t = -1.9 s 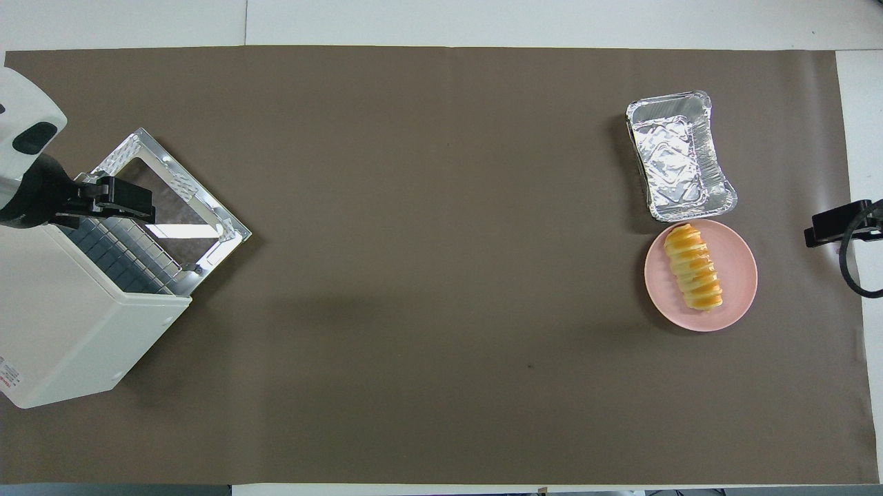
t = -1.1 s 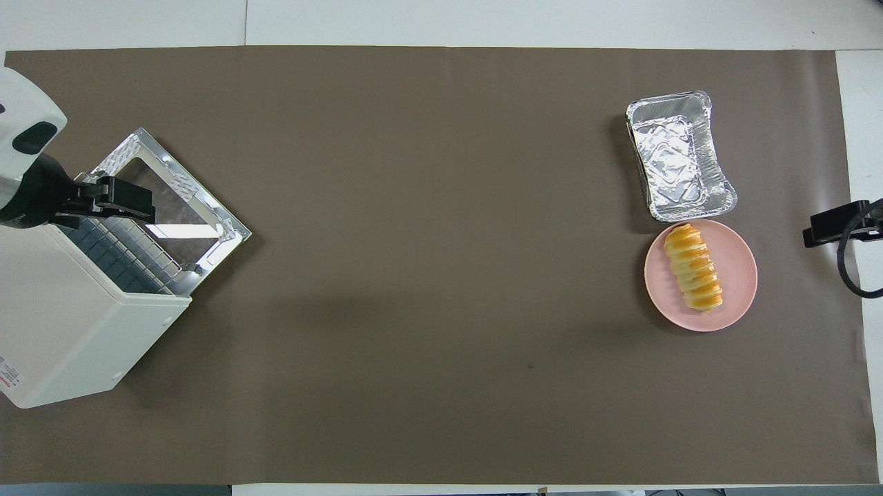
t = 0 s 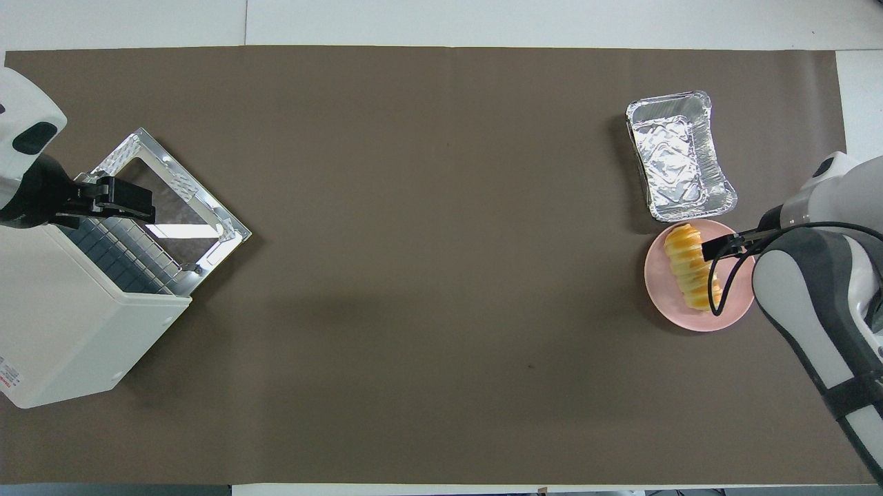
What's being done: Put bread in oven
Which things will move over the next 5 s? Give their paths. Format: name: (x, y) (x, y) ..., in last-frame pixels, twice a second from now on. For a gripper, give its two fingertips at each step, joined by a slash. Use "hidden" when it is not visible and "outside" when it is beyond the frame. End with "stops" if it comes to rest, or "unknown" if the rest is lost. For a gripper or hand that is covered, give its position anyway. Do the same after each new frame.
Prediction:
yellow ridged bread roll: (693, 267) (693, 267) (692, 268) (690, 271) (722, 245) (731, 182) (707, 140) (673, 141) (665, 161) stops
robot's right gripper: (759, 246)/(706, 254) (730, 270)/(681, 279) (709, 277)/(673, 284) (702, 281)/(685, 283) (738, 262)/(719, 265) (751, 193)/(732, 197) (733, 142)/(714, 146) (692, 148)/(671, 153) (687, 165)/(665, 170) (718, 157)/(670, 168) (761, 148)/(712, 160)

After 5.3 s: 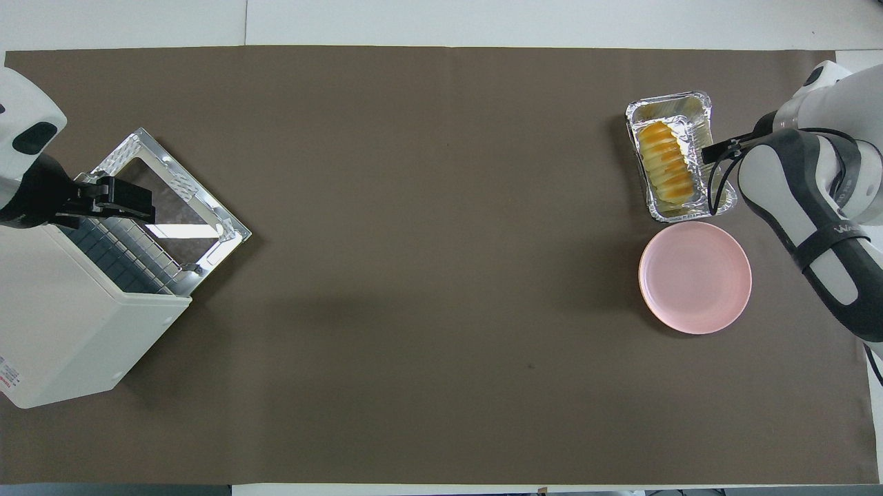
yellow ridged bread roll: (665, 161) (665, 161) (665, 161) (669, 161) (634, 154) (553, 152) (460, 170) (422, 185) (395, 198) stops
aluminium foil tray: (679, 156) (679, 156) (679, 156) (683, 156) (646, 148) (563, 145) (467, 164) (426, 181) (397, 197) stops
robot's right gripper: (755, 145)/(707, 156) (740, 142)/(696, 151) (723, 153)/(692, 160) (706, 158)/(706, 158) (690, 146)/(689, 146) (593, 147)/(592, 147) (505, 172)/(504, 172) (452, 188)/(451, 188) (436, 200)/(431, 200) (474, 195)/(432, 191) (586, 147)/(531, 145)

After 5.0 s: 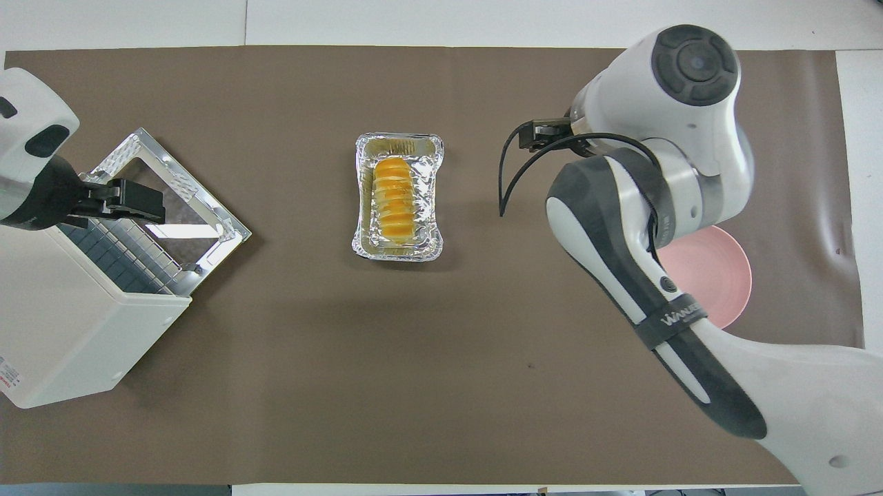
yellow ridged bread roll: (395, 198) (395, 198) (395, 198) (395, 198) (395, 198) (395, 199) (384, 203) (335, 206) (267, 204) (226, 201) (187, 201)
aluminium foil tray: (397, 197) (397, 197) (397, 197) (397, 197) (397, 197) (399, 198) (388, 203) (336, 207) (268, 204) (222, 199) (182, 201)
robot's left gripper: (154, 214)/(81, 218) (239, 208)/(169, 212) (413, 165)/(357, 172) (460, 185)/(410, 190) (463, 187)/(416, 194) (456, 196)/(421, 204) (429, 208)/(428, 208) (367, 192)/(366, 192) (301, 173)/(300, 173) (257, 167)/(257, 168) (220, 173)/(219, 174)
robot's right gripper: (587, 146)/(532, 145) (755, 140)/(691, 149) (859, 194)/(783, 201) (833, 224)/(762, 226) (841, 219)/(769, 216) (842, 225)/(770, 222) stops

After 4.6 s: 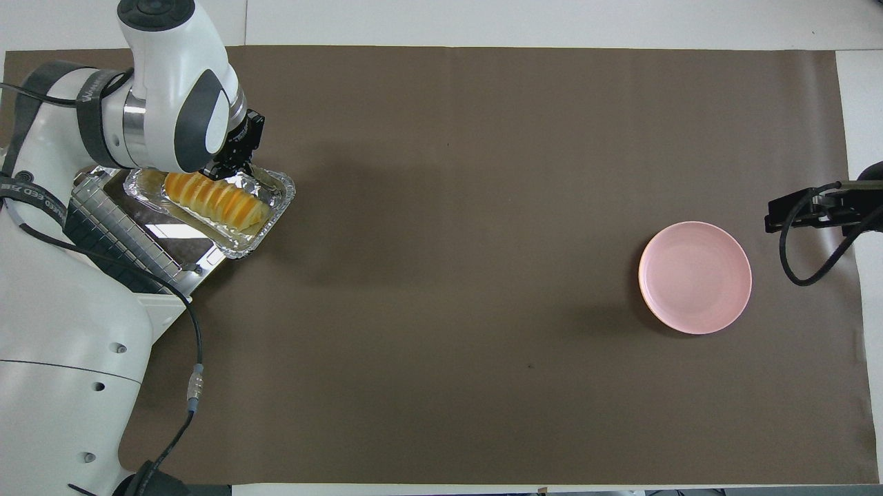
yellow ridged bread roll: (217, 200) (181, 201) (157, 200) (118, 197) (105, 203) (106, 213) (106, 220) (102, 226) (97, 228) (93, 231) (89, 235)
aluminium foil tray: (212, 198) (175, 201) (151, 201) (113, 199) (100, 206) (102, 215) (102, 221) (99, 224) (95, 226) (91, 228) (87, 230)
robot's left gripper: (247, 167)/(246, 168) (216, 174)/(215, 175) (192, 175)/(191, 176) (151, 170)/(150, 171) (144, 177)/(144, 177) (143, 186)/(142, 187) (143, 194)/(143, 195) (138, 203)/(137, 204) (133, 203)/(132, 203) (127, 209)/(126, 209) (124, 213)/(123, 214)

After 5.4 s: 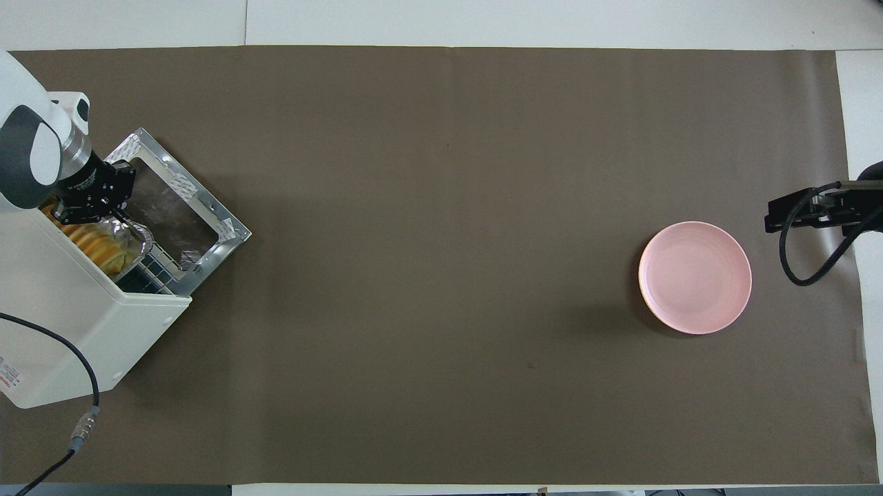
robot's left gripper: (118, 216)/(118, 217) (121, 215)/(119, 217) (137, 198)/(100, 226) (143, 190)/(96, 223) (151, 187)/(101, 219) (144, 180)/(89, 214) (129, 177)/(69, 214) (106, 192)/(37, 224) (97, 219)/(22, 241) (112, 259)/(34, 274) (104, 255)/(27, 261)

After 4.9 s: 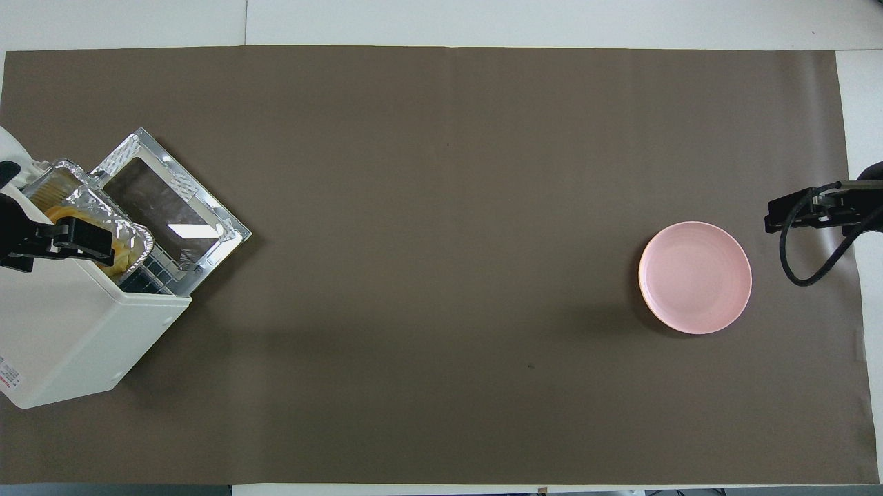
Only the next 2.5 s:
robot's left gripper: (103, 256)/(26, 263) (123, 255)/(48, 254) (120, 246)/(46, 243) (115, 242)/(40, 241) (118, 242)/(43, 239) (124, 238)/(52, 236)

